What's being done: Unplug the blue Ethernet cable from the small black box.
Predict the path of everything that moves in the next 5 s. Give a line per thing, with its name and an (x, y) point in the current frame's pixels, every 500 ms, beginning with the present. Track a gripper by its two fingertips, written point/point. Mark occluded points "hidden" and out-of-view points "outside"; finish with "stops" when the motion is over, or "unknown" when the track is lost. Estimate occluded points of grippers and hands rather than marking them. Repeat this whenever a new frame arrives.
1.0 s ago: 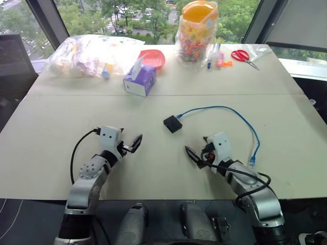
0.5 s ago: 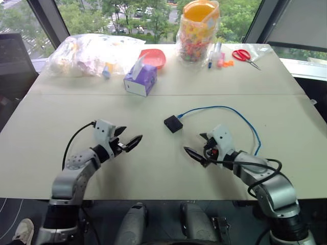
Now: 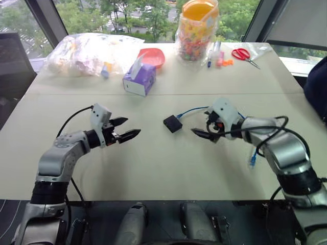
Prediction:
small black box: (173, 124) (173, 124) (160, 127) (157, 119) (159, 114) (159, 114) (154, 123) (150, 129) stops
blue Ethernet cable: (231, 121) (231, 121) (223, 122) (224, 122) (227, 119) (228, 119) (225, 122) (224, 129) stops
left gripper: (128, 118)/(141, 130) (122, 117)/(136, 128) (120, 117)/(134, 128) (132, 112)/(144, 124) (150, 109)/(157, 120) (160, 112)/(161, 118) (155, 120)/(155, 126) (151, 126)/(150, 133) stops
right gripper: (204, 113)/(191, 129) (181, 112)/(178, 121) (168, 118)/(168, 124) (167, 115)/(167, 115) (170, 109)/(170, 105) (171, 108)/(171, 105) (171, 112)/(167, 133) (168, 119)/(162, 129) (165, 121)/(162, 128) (163, 123)/(160, 129) (161, 124)/(160, 127)

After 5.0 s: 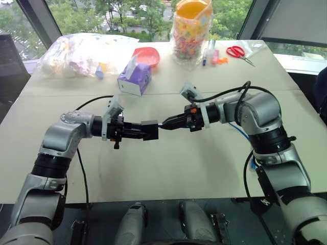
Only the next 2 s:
small black box: (150, 130) (149, 131) (146, 134) (155, 129) (166, 124)
blue Ethernet cable: (223, 129) (224, 130) (245, 131) (248, 132) (249, 135)
left gripper: (150, 127)/(150, 135) (150, 128)/(149, 136) (147, 131)/(146, 139) (154, 127)/(155, 134) (162, 122)/(165, 130)
right gripper: (161, 124)/(160, 127) (160, 125)/(159, 128) (186, 118)/(186, 120) (198, 114)/(192, 122) (208, 116)/(195, 130)

